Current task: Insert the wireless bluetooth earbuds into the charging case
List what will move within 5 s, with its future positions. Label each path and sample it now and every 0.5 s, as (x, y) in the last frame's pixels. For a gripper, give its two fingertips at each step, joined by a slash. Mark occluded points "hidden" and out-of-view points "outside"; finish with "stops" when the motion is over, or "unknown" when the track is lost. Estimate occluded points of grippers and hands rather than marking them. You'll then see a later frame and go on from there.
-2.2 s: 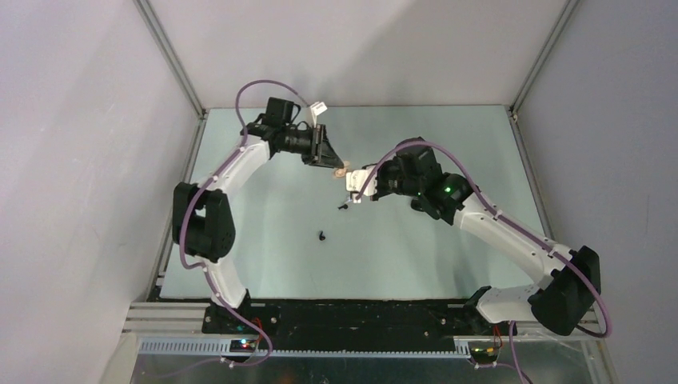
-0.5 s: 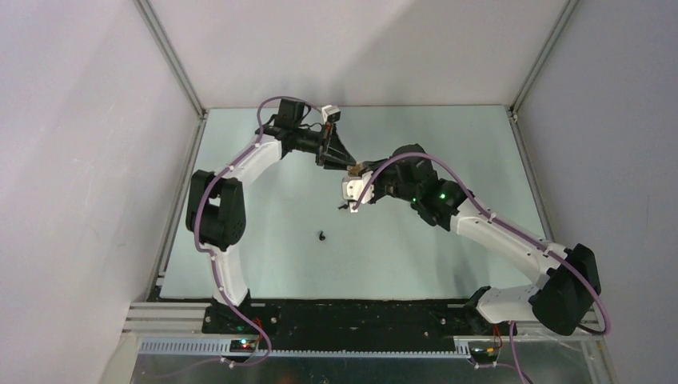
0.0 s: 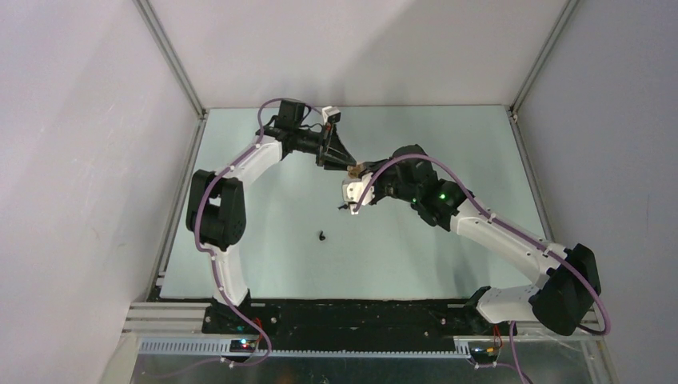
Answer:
pink charging case: (356, 171) (356, 171) (357, 171) (348, 171) (322, 171) (310, 177) (304, 181) (298, 185) (293, 188) (293, 186) (292, 179)
robot's left gripper: (356, 168)/(357, 165) (356, 168)/(357, 164) (357, 167)/(357, 164) (354, 170)/(354, 167) (315, 165)/(316, 163) (306, 173)/(307, 171) (300, 183)/(302, 182) (290, 184)/(292, 182) (290, 184)/(292, 183) (289, 184)/(291, 183) (288, 174)/(290, 173)
robot's right gripper: (364, 168)/(364, 165) (363, 172)/(362, 167) (363, 182)/(362, 168) (372, 175)/(379, 147) (369, 181)/(374, 172) (348, 204)/(355, 196) (362, 196)/(358, 184) (352, 205)/(347, 197) (350, 203)/(347, 198) (354, 202)/(354, 202) (396, 229)/(396, 229)

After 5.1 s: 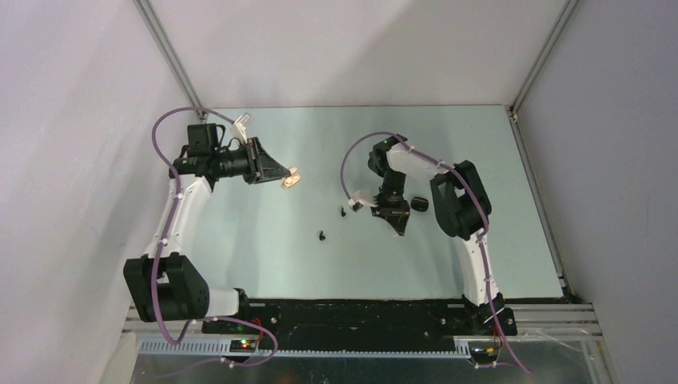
pink charging case: (291, 177) (291, 177) (291, 173) (291, 166) (291, 163) (291, 165) (291, 167) (293, 169) (297, 171) (319, 181) (354, 189)
pink earbud: hidden (398, 233) hidden (396, 221) hidden hidden hidden hidden hidden (375, 195) (369, 192)
robot's left gripper: (288, 174)/(290, 173) (288, 174)/(290, 173) (288, 169)/(290, 167) (290, 166)/(292, 164) (288, 159)/(291, 158) (288, 164)/(291, 162) (289, 164)/(291, 163) (289, 164)/(291, 163) (293, 168)/(295, 167) (320, 178)/(321, 178) (360, 187)/(360, 188)
robot's right gripper: (401, 234)/(401, 233) (404, 233)/(404, 232) (395, 217)/(396, 211) (398, 207)/(401, 200) (399, 225)/(399, 218) (398, 227)/(398, 220) (394, 221)/(394, 215) (390, 216)/(390, 215) (384, 216)/(384, 216) (376, 194)/(376, 194) (370, 195)/(370, 195)

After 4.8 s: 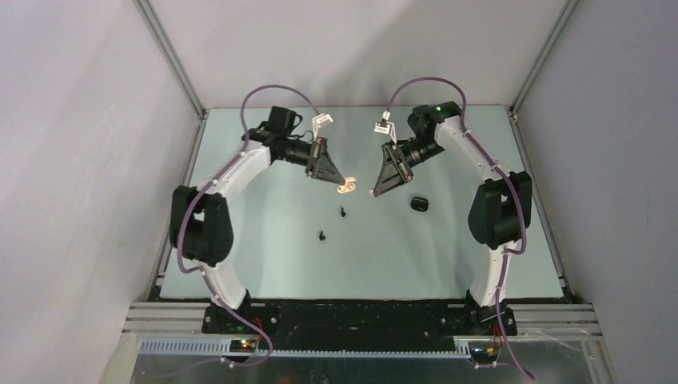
pink charging case: (346, 186) (361, 193) stops
robot's left gripper: (345, 182)/(345, 182) (361, 187)/(360, 188) stops
robot's right gripper: (374, 193)/(374, 193) (367, 191)/(367, 191) (359, 195)/(358, 195) (358, 197)/(358, 196) (358, 198)/(358, 198) (361, 198)/(361, 198) (359, 200)/(359, 199) (360, 199)/(360, 198) (359, 200)/(359, 199) (358, 200)/(358, 199) (362, 197)/(363, 194)

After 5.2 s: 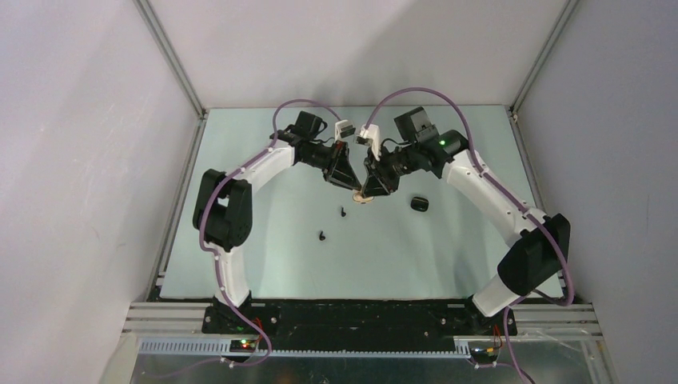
pink charging case: (362, 195) (358, 193) (339, 185) (311, 188) (308, 188) stops
pink earbud: (363, 198) (358, 196) (339, 188) (311, 191) hidden hidden hidden hidden hidden hidden hidden
robot's left gripper: (362, 190)/(362, 188) (360, 188)/(360, 187) (333, 179)/(334, 178) (310, 184)/(311, 182) (305, 183)/(308, 182) (273, 156)/(292, 159) (275, 134)/(301, 140) (305, 154)/(322, 158) (312, 162)/(325, 163) (322, 145)/(333, 148) (348, 150)/(356, 157)
robot's right gripper: (362, 195)/(363, 191) (377, 177)/(380, 168) (392, 188)/(399, 180) (409, 189)/(419, 184) (411, 189)/(421, 184) (414, 192)/(425, 185) (419, 207)/(429, 196) (422, 211)/(428, 198) (421, 212)/(425, 201) (398, 176)/(401, 162) (363, 175)/(366, 159)

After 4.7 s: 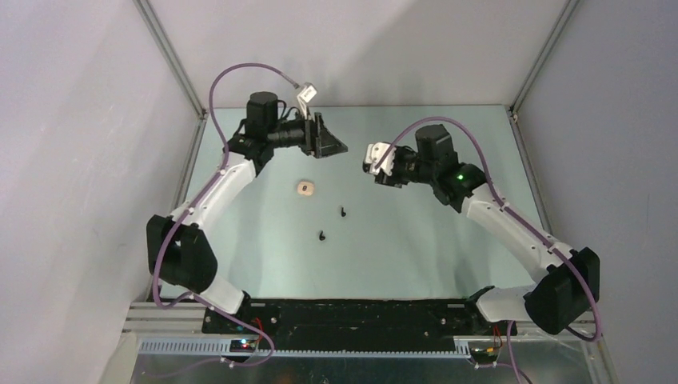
robot's left gripper: (338, 143)/(347, 148) (350, 153)/(356, 159) (354, 158)/(356, 161) (354, 160)/(355, 162) (344, 164)/(345, 169) stops
robot's right gripper: (376, 173)/(379, 157) (360, 171)/(364, 156) (355, 165)/(360, 150) (358, 170)/(364, 146) (354, 175)/(354, 160) (349, 175)/(351, 160) (345, 173)/(345, 163) stops

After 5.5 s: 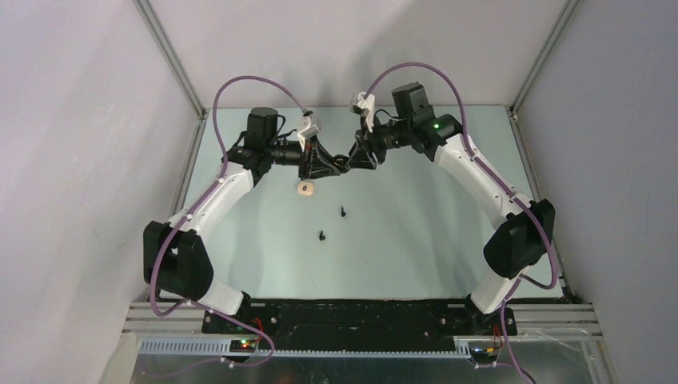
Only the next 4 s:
black charging case: (341, 163) (341, 161) (339, 161) (338, 158) (340, 156) (341, 156) (336, 152) (324, 149) (308, 148)
robot's left gripper: (340, 167)/(341, 172) (340, 167)/(341, 171) (339, 164)/(339, 168) (339, 161)/(339, 166) (339, 161)/(340, 166) (340, 163)/(340, 167) (337, 160)/(337, 164) (317, 159)/(318, 162) (308, 157)/(310, 159)
robot's right gripper: (346, 165)/(349, 155) (354, 150)/(358, 141) (346, 166)/(350, 152) (345, 162)/(349, 151) (346, 156)/(349, 147) (346, 149)/(350, 139) (360, 133)/(364, 121) (371, 183)/(372, 174) (353, 207)/(351, 202)

